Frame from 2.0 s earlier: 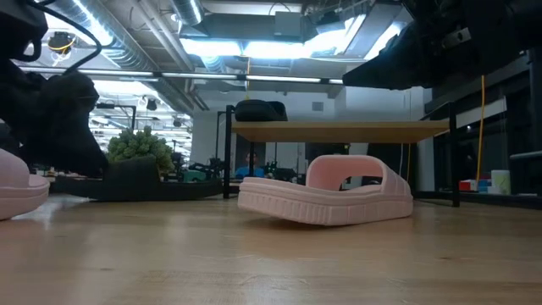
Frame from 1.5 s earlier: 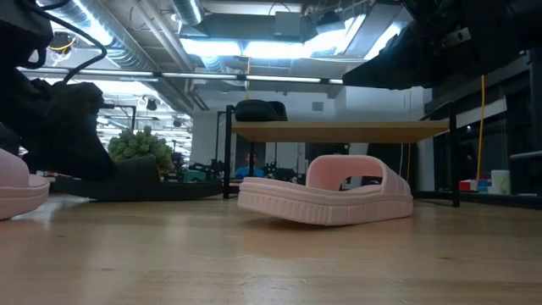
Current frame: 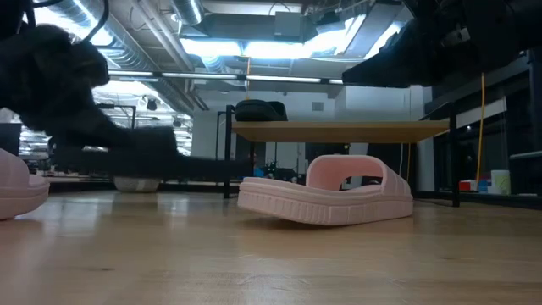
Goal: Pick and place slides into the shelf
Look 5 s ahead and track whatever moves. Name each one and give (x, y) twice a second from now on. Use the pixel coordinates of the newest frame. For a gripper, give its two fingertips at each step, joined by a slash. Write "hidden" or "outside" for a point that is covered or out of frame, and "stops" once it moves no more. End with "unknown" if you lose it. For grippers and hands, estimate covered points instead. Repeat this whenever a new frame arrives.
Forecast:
black slide sandal: (151, 158) (182, 114) (216, 87) (250, 73) (274, 66) (290, 62) (293, 60) (290, 61) (286, 63) (292, 65) (304, 59)
robot's left gripper: (128, 145)/(128, 145) (129, 92)/(129, 92) (168, 76)/(168, 76) (195, 35)/(195, 35) (229, 44)/(229, 44) (231, 41)/(231, 41) (234, 37)/(234, 37) (241, 34)/(241, 34) (242, 32)/(242, 32) (251, 37)/(248, 33) (252, 42)/(249, 35)
robot's right gripper: (341, 71)/(340, 71) (314, 15)/(314, 15) (304, 3)/(302, 3) (297, 15)/(294, 12) (296, 13)/(293, 10) (298, 15)/(293, 9) (301, 23)/(293, 13) (283, 35)/(277, 25) (278, 28)/(274, 20) (279, 30)/(278, 29) (285, 37)/(285, 36)

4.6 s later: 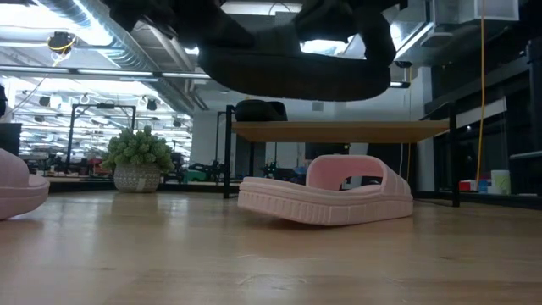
black slide sandal: (293, 65) (306, 58) (320, 51) (331, 51) (333, 75) (329, 91) (331, 97) (333, 104) (336, 110) (331, 111) (325, 110)
robot's left gripper: (254, 43)/(251, 37) (248, 39)/(245, 32) (232, 45)/(230, 39) (232, 48)/(231, 45) stops
robot's right gripper: (280, 32)/(280, 31) (286, 38)/(286, 37) (305, 28)/(305, 27) (325, 21)/(326, 20) (328, 51)/(328, 51) (324, 68)/(325, 67) (326, 70)/(326, 70) (331, 84)/(332, 83) (324, 106)/(324, 106) (318, 104)/(319, 103) (310, 99)/(312, 98)

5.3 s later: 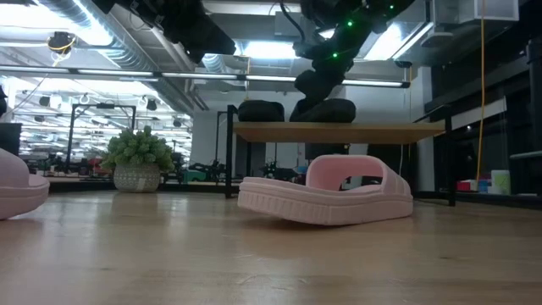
robot's right gripper: (308, 101)/(314, 95) (308, 79)/(317, 73) (308, 65)/(315, 59) (308, 65)/(313, 59) (320, 73)/(320, 69) (323, 73)/(321, 69) (329, 87)/(328, 85) (328, 92)/(326, 92) (330, 100)/(328, 98) stops

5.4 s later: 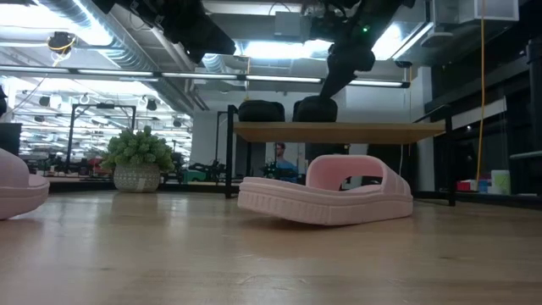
black slide sandal: (315, 110) (310, 109) (308, 110) stops
robot's left gripper: (232, 48)/(231, 45) (232, 48)/(231, 45) (233, 48)/(231, 45) (233, 48)/(231, 45) (233, 48)/(231, 45) (233, 48)/(231, 45) (233, 48)/(231, 45) (233, 48)/(231, 45) (233, 48)/(231, 45) (235, 45)/(233, 41) (234, 33)/(232, 29)
robot's right gripper: (320, 97)/(320, 97) (313, 96)/(313, 96) (311, 99)/(311, 99) (303, 93)/(303, 93) (300, 91)/(300, 91) (295, 79)/(296, 79) (320, 63)/(320, 63) (353, 68)/(353, 69) (386, 55)/(386, 56) (407, 73)/(406, 74) (400, 94)/(399, 94)

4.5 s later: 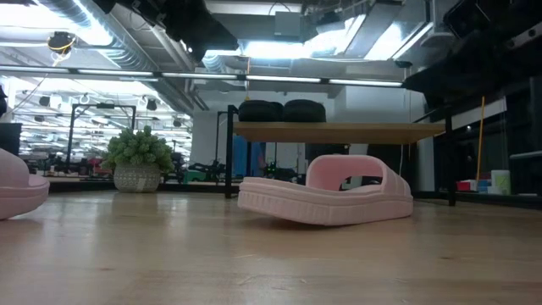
robot's left gripper: (235, 45)/(233, 41) (234, 33)/(232, 29) (165, 23)/(165, 22) (47, 5)/(47, 5) outside outside outside outside (17, 84)/(17, 84) outside (8, 110)/(8, 110)
robot's right gripper: (407, 73)/(406, 74) (400, 94)/(399, 94) (397, 92)/(397, 92) (395, 85)/(395, 85) (390, 91)/(390, 91) (384, 94)/(384, 94) (385, 96)/(385, 96) (385, 96)/(385, 96) (386, 99)/(385, 100) (388, 104)/(387, 105) (387, 104)/(387, 104)

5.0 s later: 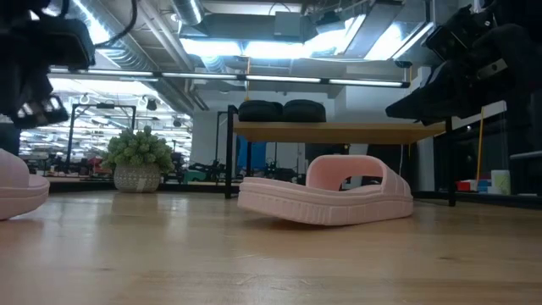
robot's left gripper: (8, 110)/(8, 110) (8, 133)/(8, 133) (39, 123)/(39, 123) (62, 130)/(62, 130) (68, 131)/(68, 131) (79, 141)/(73, 125) (81, 144)/(70, 121) (80, 144)/(70, 121) (71, 142)/(58, 118) (49, 139)/(32, 112) (8, 145)/outside

